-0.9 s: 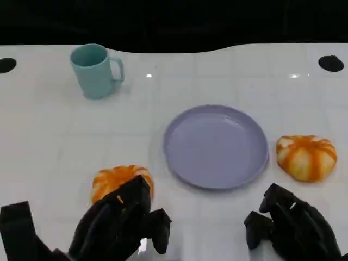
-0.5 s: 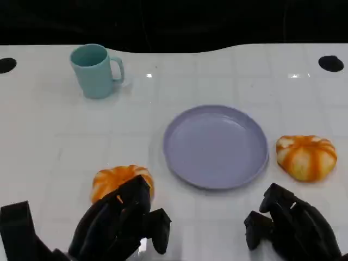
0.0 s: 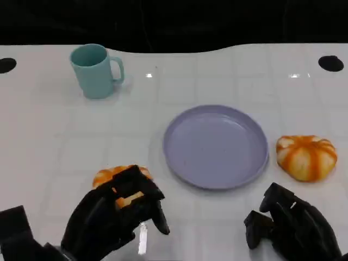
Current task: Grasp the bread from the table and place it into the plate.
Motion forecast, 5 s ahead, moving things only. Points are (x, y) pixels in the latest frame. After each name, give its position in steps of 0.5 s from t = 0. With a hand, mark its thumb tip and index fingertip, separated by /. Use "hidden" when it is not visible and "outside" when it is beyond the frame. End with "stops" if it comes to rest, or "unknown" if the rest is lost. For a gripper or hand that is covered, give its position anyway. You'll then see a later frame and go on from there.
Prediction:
orange striped bread roll: (122, 192) (122, 192) (122, 192) (122, 192) (124, 191) (126, 182) (124, 170) (144, 146) (180, 131) (201, 132) (216, 146)
left black robot hand: (166, 233)/(162, 197) (145, 233)/(155, 185) (124, 233)/(148, 173) (117, 229)/(143, 168) (118, 223)/(143, 170) (123, 207)/(142, 165) (123, 193)/(137, 154) (144, 169)/(155, 129) (179, 155)/(191, 115) (200, 156)/(215, 116) (202, 157)/(226, 111)

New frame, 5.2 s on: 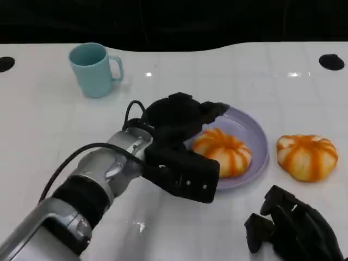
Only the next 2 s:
left black robot hand: (200, 158)/(228, 107) (206, 176)/(216, 119) (201, 189)/(204, 157) (185, 222)/(181, 185) (169, 256)/(157, 214)

